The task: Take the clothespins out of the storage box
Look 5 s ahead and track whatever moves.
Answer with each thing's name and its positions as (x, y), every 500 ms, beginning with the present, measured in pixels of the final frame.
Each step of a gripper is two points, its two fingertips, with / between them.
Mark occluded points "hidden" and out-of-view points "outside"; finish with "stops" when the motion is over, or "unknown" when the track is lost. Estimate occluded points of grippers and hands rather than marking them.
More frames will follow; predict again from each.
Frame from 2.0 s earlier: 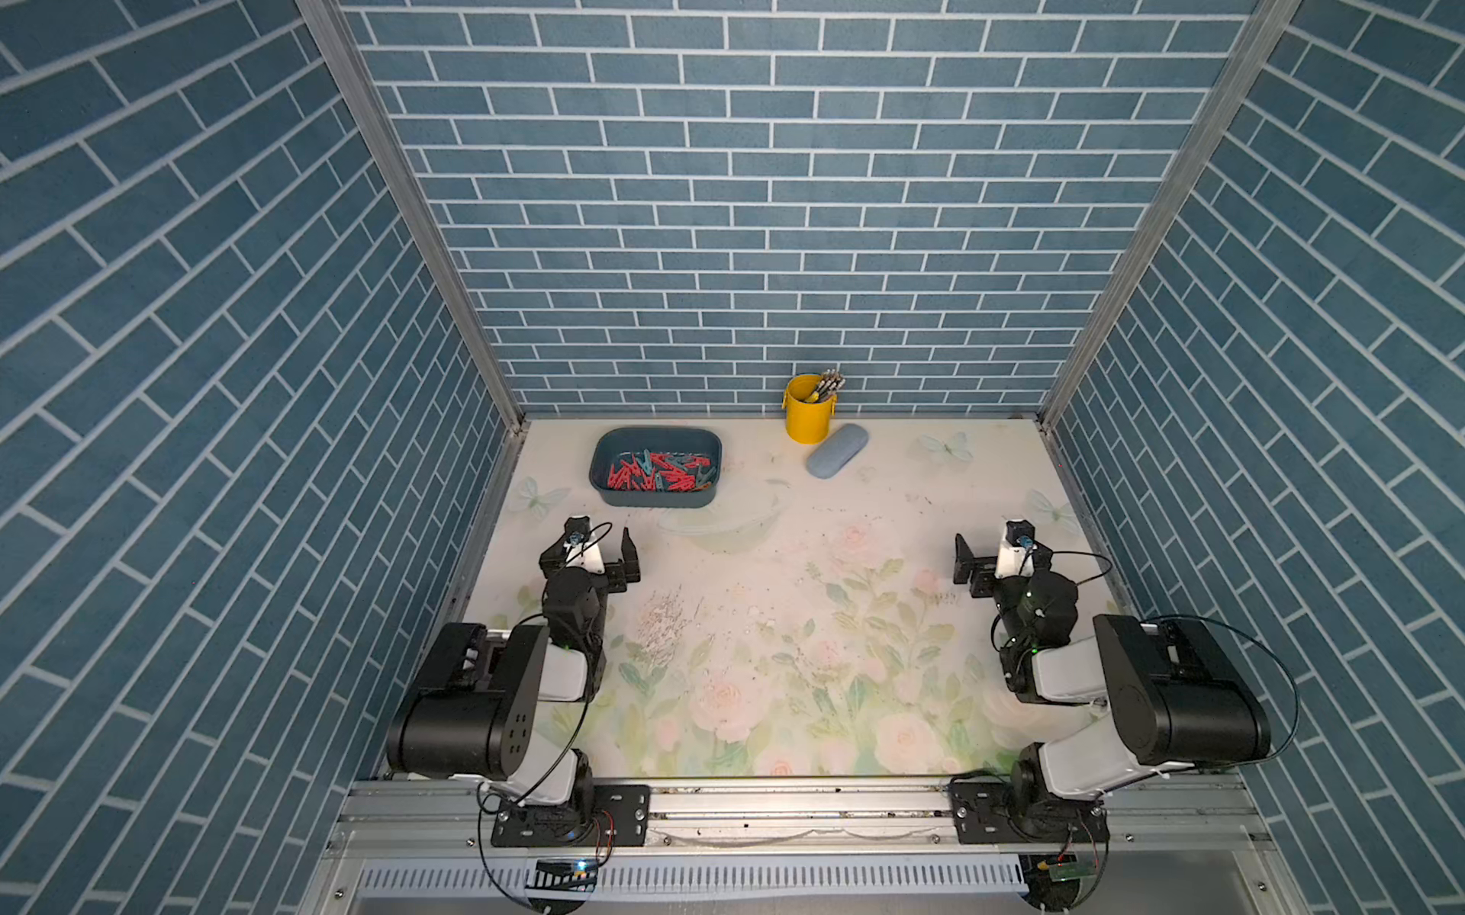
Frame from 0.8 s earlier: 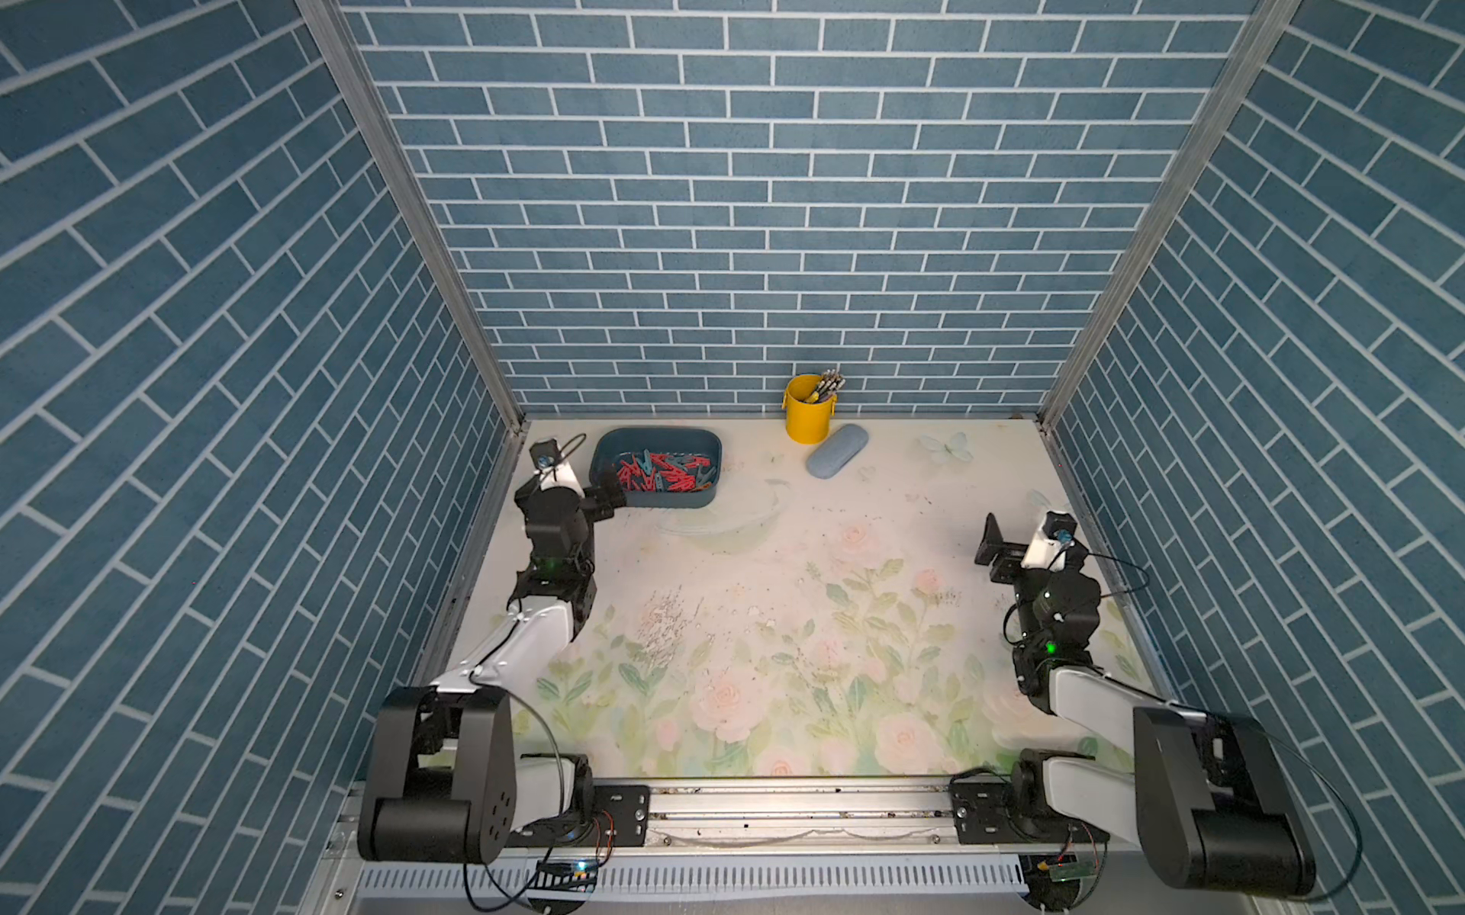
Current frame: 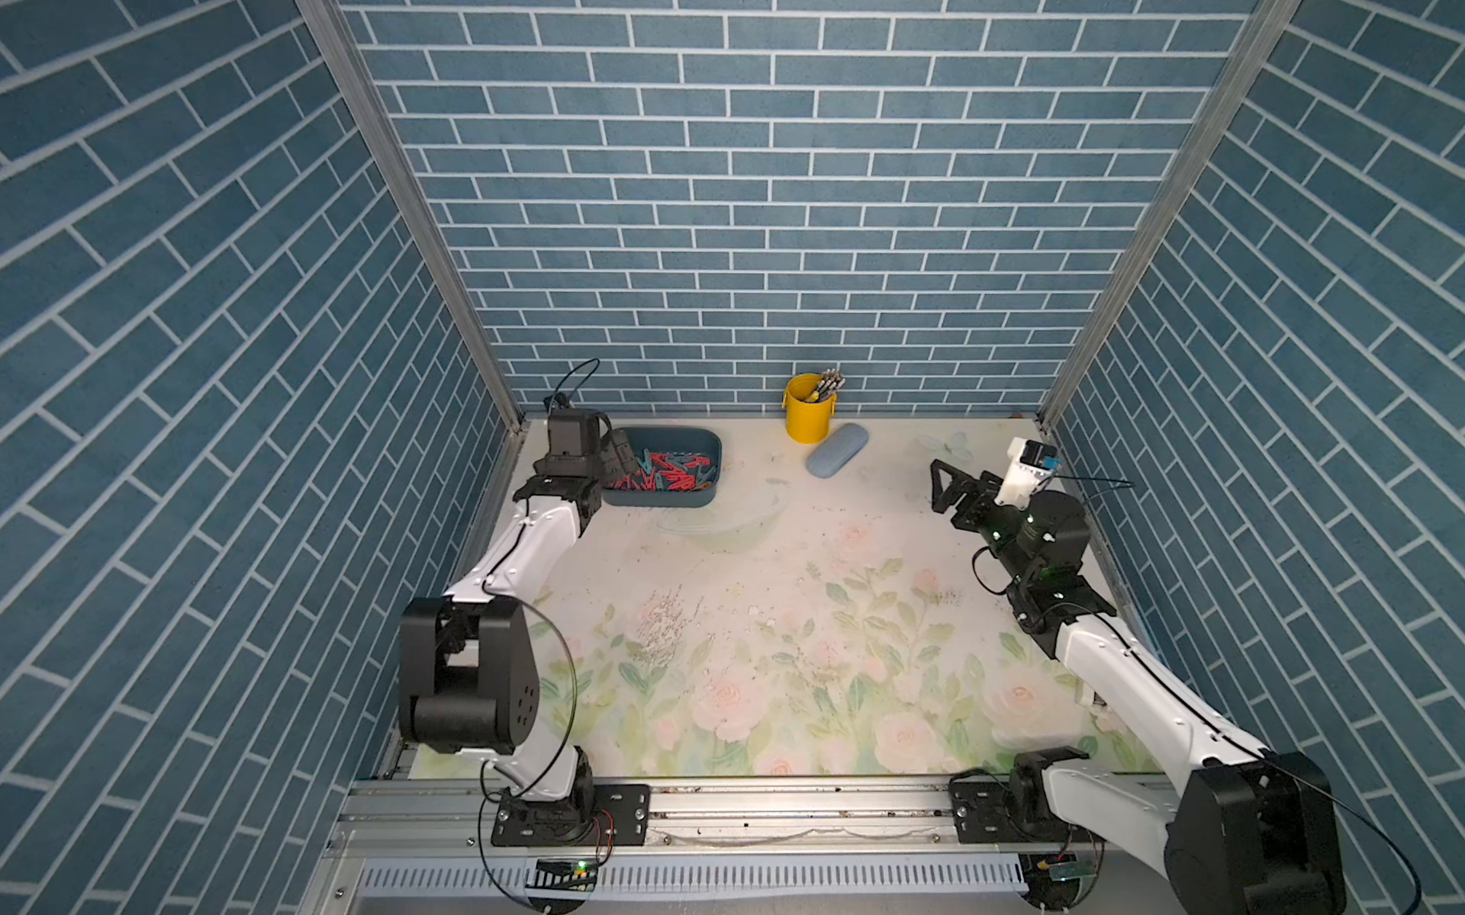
dark teal storage box: (657, 467) (657, 467) (661, 462) (678, 468) (749, 523) (792, 549) (808, 556) stops
blue clothespin: (648, 464) (648, 464) (652, 461) (667, 468) (733, 521) (775, 546) (790, 551) stops
red clothespin: (627, 469) (627, 469) (632, 466) (649, 474) (714, 521) (755, 546) (769, 554) stops
red clothespin: (620, 478) (620, 478) (627, 477) (644, 486) (707, 537) (747, 562) (760, 570) stops
red clothespin: (645, 480) (645, 480) (651, 475) (668, 483) (738, 540) (779, 567) (792, 574) stops
robot's left gripper: (564, 465)/(618, 445) (579, 454)/(617, 446) (590, 463)/(600, 461) (608, 476)/(613, 475) (678, 521)/(682, 520) (734, 552)/(740, 552) (711, 549)/(763, 539) (674, 541)/(726, 522) (653, 551)/(706, 530) stops
robot's right gripper: (936, 464)/(982, 476) (879, 461)/(925, 466) (855, 473)/(902, 474) (850, 473)/(896, 473) (849, 496)/(893, 494) (848, 503)/(892, 500) (812, 513)/(857, 509) (788, 518)/(804, 515) (777, 536)/(790, 533) (786, 538)/(788, 538) (790, 527)/(792, 526)

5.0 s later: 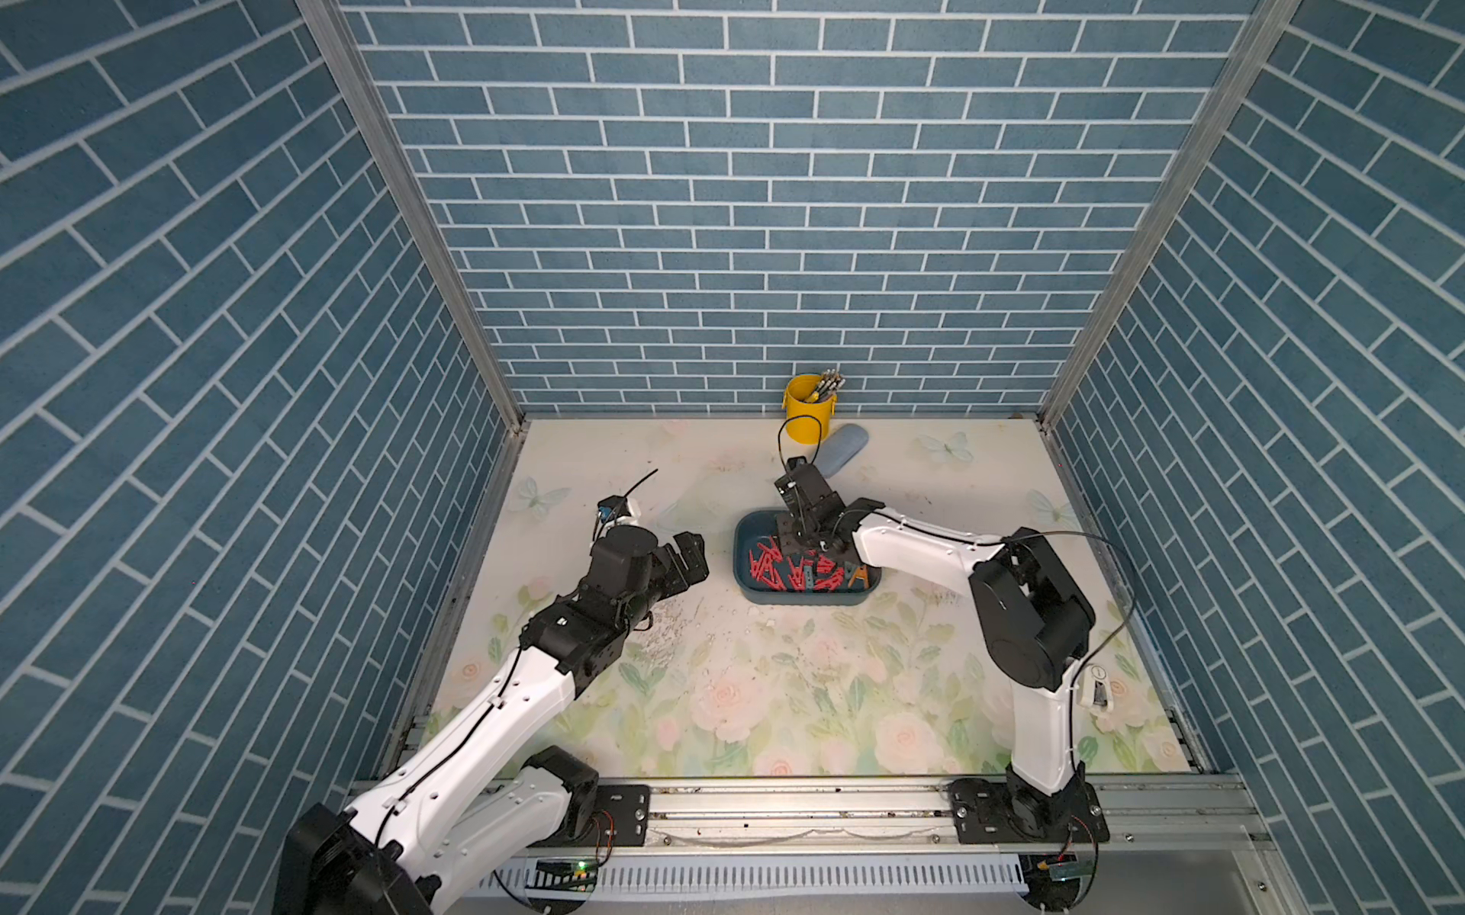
blue clothespin: (797, 551) hidden hidden hidden (832, 653) stops
robot's left gripper: (649, 560)/(701, 540) (680, 550)/(731, 540) (699, 547)/(748, 540) (700, 545)/(749, 541) (697, 547)/(747, 545) (697, 548)/(748, 546) (720, 545)/(771, 541) (757, 543)/(800, 534) (757, 549)/(783, 542) stops
robot's right gripper: (790, 527)/(792, 526) (828, 534)/(831, 534) (867, 616)/(870, 616) (844, 643)/(847, 644) (833, 639)/(839, 641) (812, 614)/(845, 625) (808, 574)/(861, 583) (836, 546)/(889, 550) stops

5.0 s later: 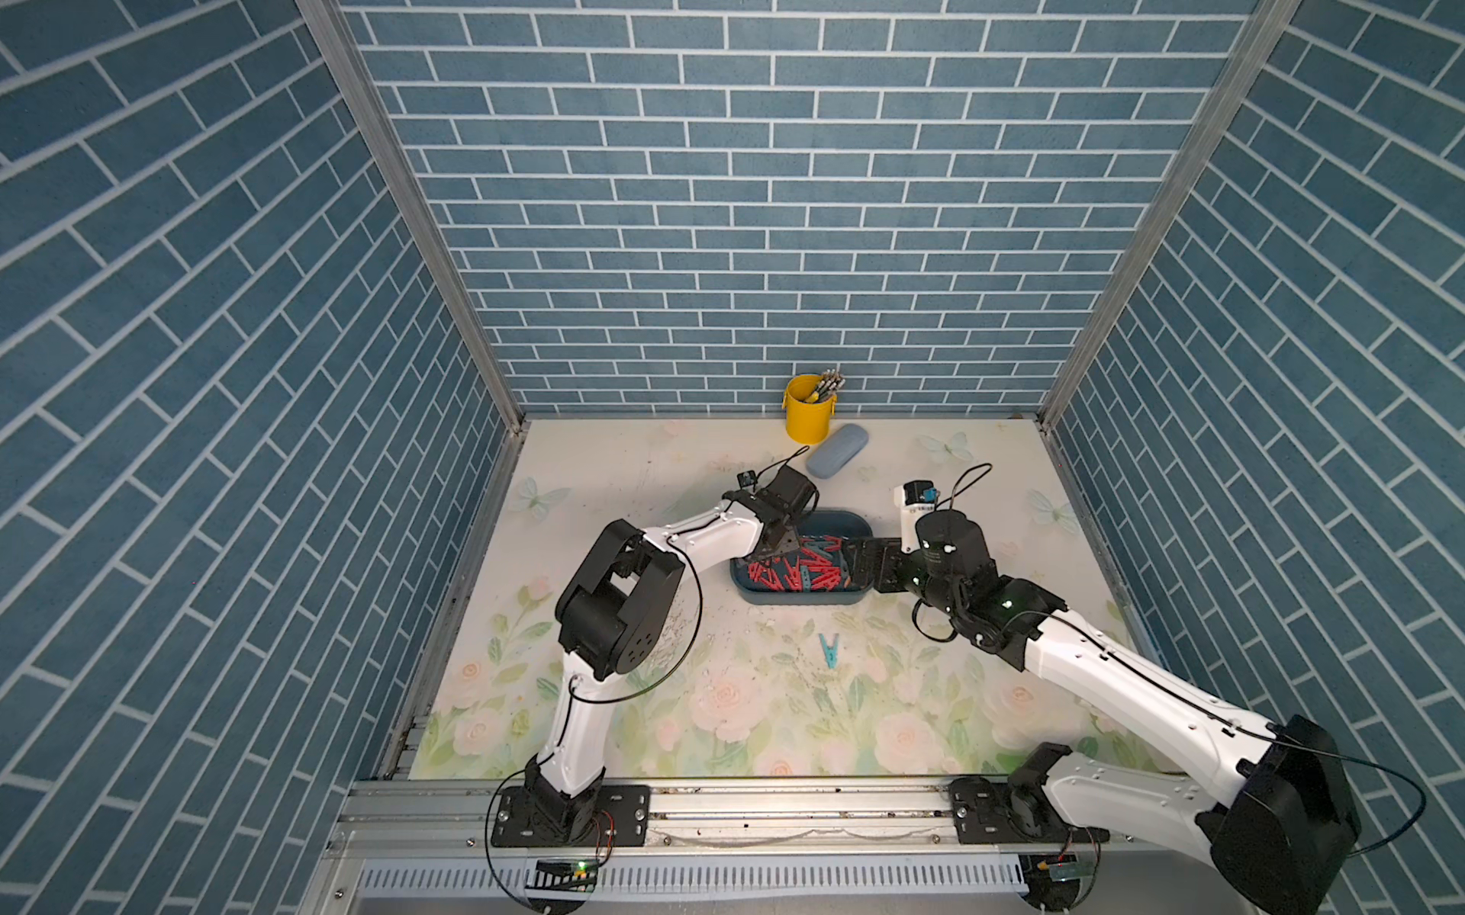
red clothespin: (767, 551) (767, 551) (770, 552) (779, 553) (787, 555) (792, 556) hidden hidden hidden hidden (803, 657)
robot's left gripper: (748, 548)/(782, 538) (756, 545)/(771, 541) (753, 545)/(765, 542) (756, 547)/(760, 546) (776, 533)/(779, 532) (785, 569)/(789, 568) (784, 631)/(788, 630) (787, 644)/(791, 643) (792, 647)/(801, 645) (785, 639)/(822, 630) (773, 609)/(831, 596)
robot's right gripper: (844, 544)/(896, 543) (842, 543)/(894, 543) (842, 543)/(894, 543) (843, 544)/(894, 542) (838, 550)/(887, 547) (834, 570)/(880, 565) (839, 586)/(883, 581) stops

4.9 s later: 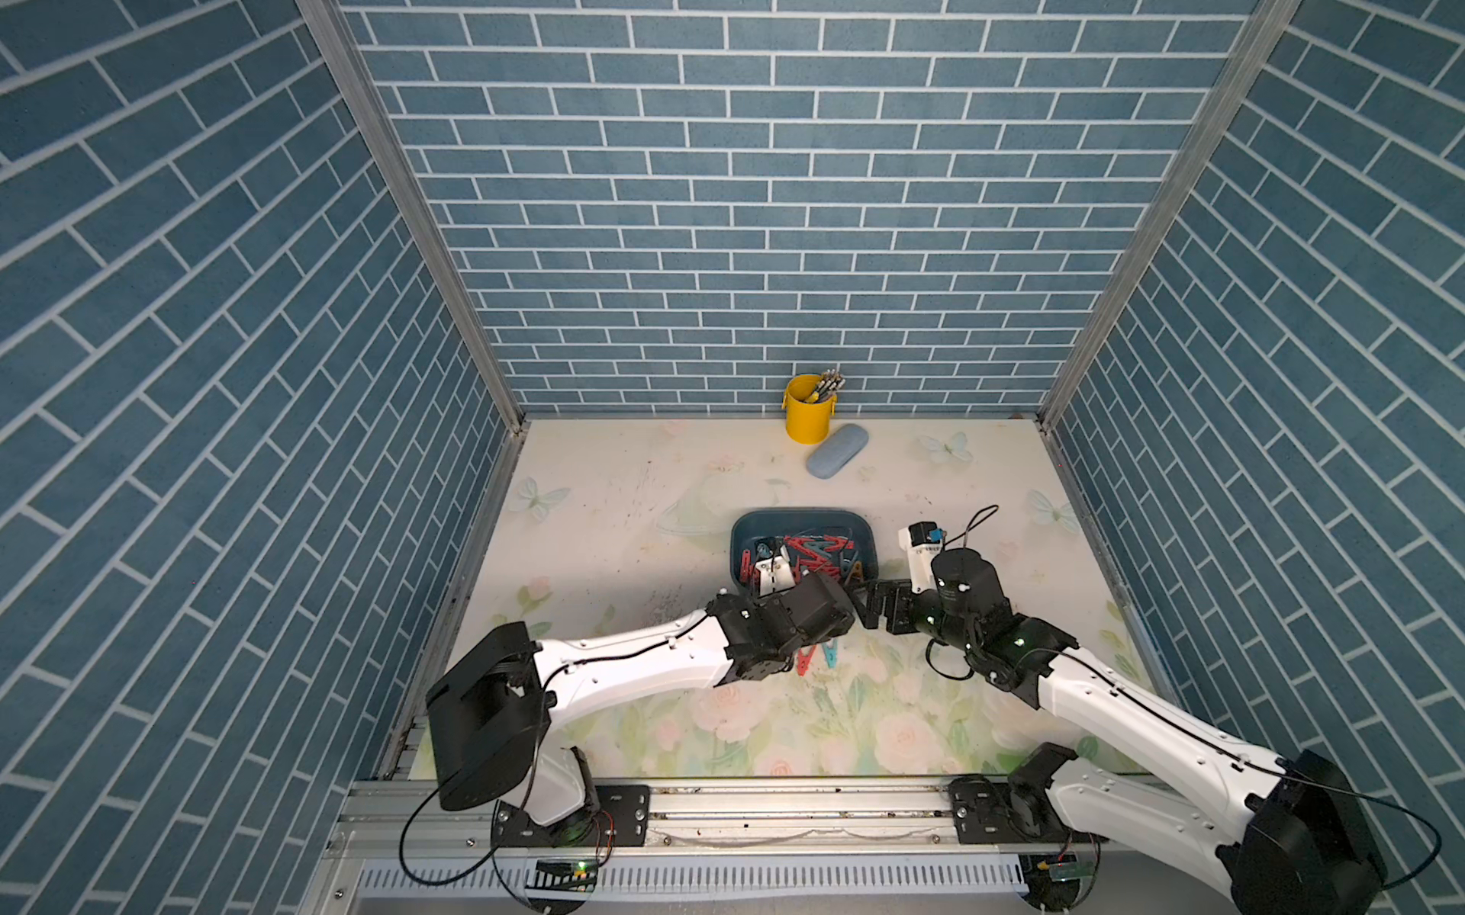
robot's left gripper: (774, 615)/(833, 601) (742, 577)/(799, 562) (694, 545)/(749, 529) (674, 541)/(727, 524) (667, 542)/(720, 525) (668, 542)/(721, 525) (667, 538)/(720, 522) (662, 545)/(713, 528) stops
robot's right gripper: (848, 589)/(895, 587) (832, 565)/(874, 564) (802, 529)/(825, 528) (745, 545)/(767, 542) (739, 557)/(760, 554) (757, 555)/(779, 553) (758, 551)/(774, 551) (748, 553)/(758, 553) (747, 557)/(760, 556) (751, 550)/(766, 549) (758, 553)/(772, 553)

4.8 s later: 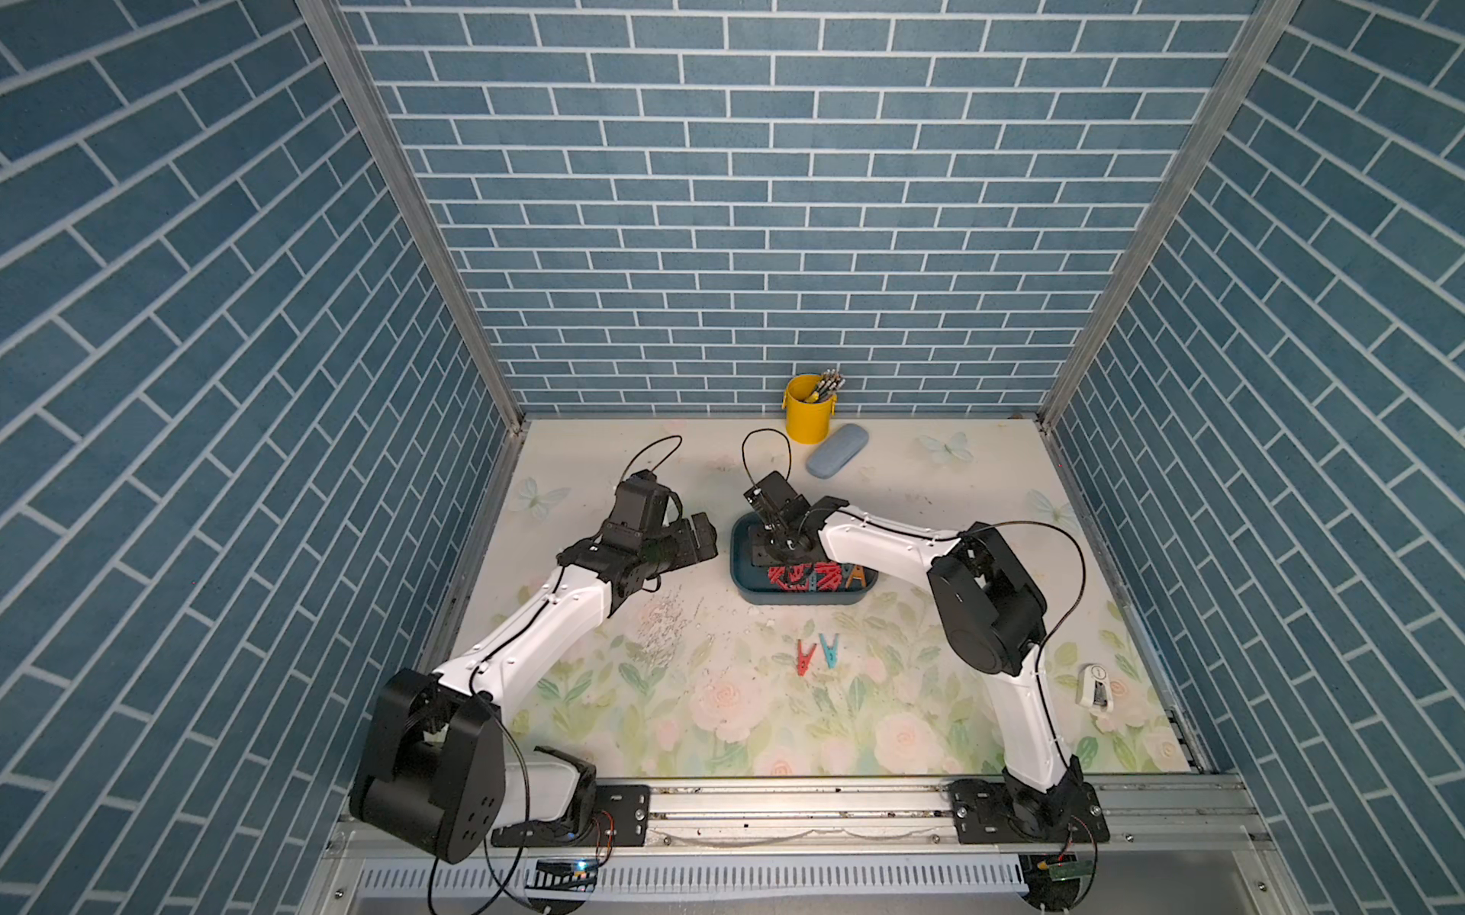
red clothespin: (774, 572) (775, 572) (776, 569) (780, 558) hidden hidden hidden (858, 661) stops
robot's left gripper: (663, 548)/(714, 533) (663, 548)/(714, 533) (662, 547)/(713, 532) (661, 541)/(711, 523) (665, 543)/(714, 524) (697, 549)/(746, 536) (707, 542)/(756, 531) (717, 547)/(767, 536) (738, 542)/(789, 533) (766, 540)/(807, 534) (801, 550)/(813, 550)
robot's right gripper: (756, 552)/(770, 551) (760, 554)/(774, 553) (762, 553)/(766, 552) (761, 540)/(763, 540) (793, 555)/(795, 555) (848, 623)/(849, 622) (851, 648)/(853, 647) (841, 646)/(852, 644) (824, 617)/(866, 612) (842, 568)/(895, 566) (859, 558)/(913, 558)

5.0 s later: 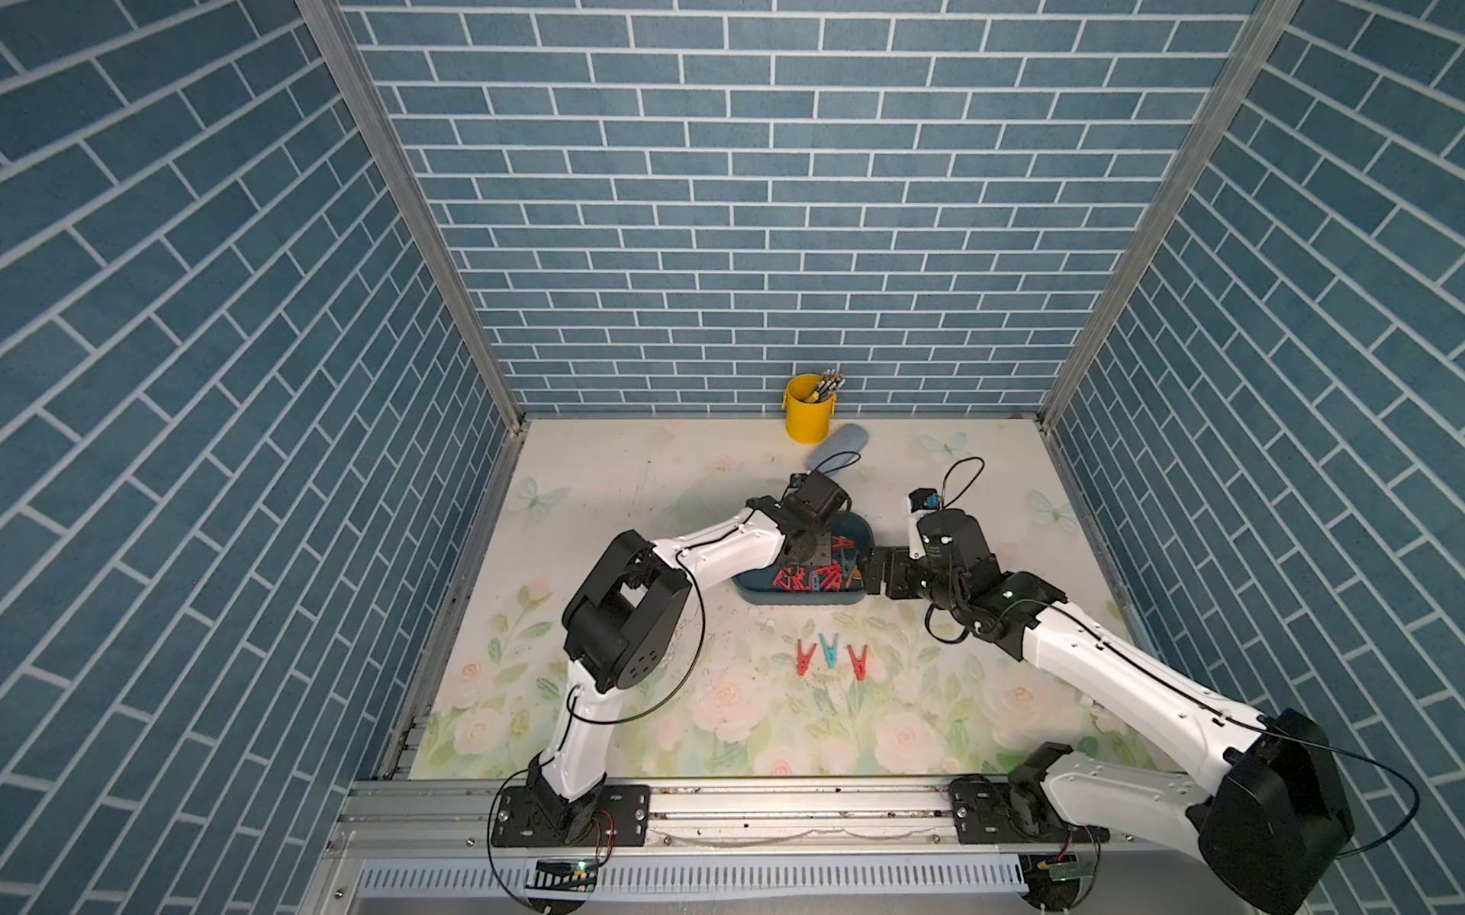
red clothespin: (797, 572) (799, 572) (801, 572) (801, 556) hidden hidden hidden hidden (781, 661) stops
robot's left gripper: (801, 550)/(813, 550) (799, 555)/(807, 556) (802, 560)/(806, 561) (806, 535)/(809, 535) (771, 569)/(775, 569) (767, 640)/(771, 640) (782, 658)/(786, 658) (782, 649)/(796, 650) (776, 628)/(807, 629) (734, 575)/(793, 567) (701, 560)/(757, 547)
robot's right gripper: (859, 558)/(913, 558) (861, 557)/(915, 557) (860, 558)/(913, 558) (850, 557)/(900, 556) (829, 560)/(875, 557) (819, 567)/(862, 562) (827, 579)/(872, 573) (831, 586)/(876, 580) (827, 586)/(873, 581) (812, 554)/(853, 549) (793, 547)/(812, 543)

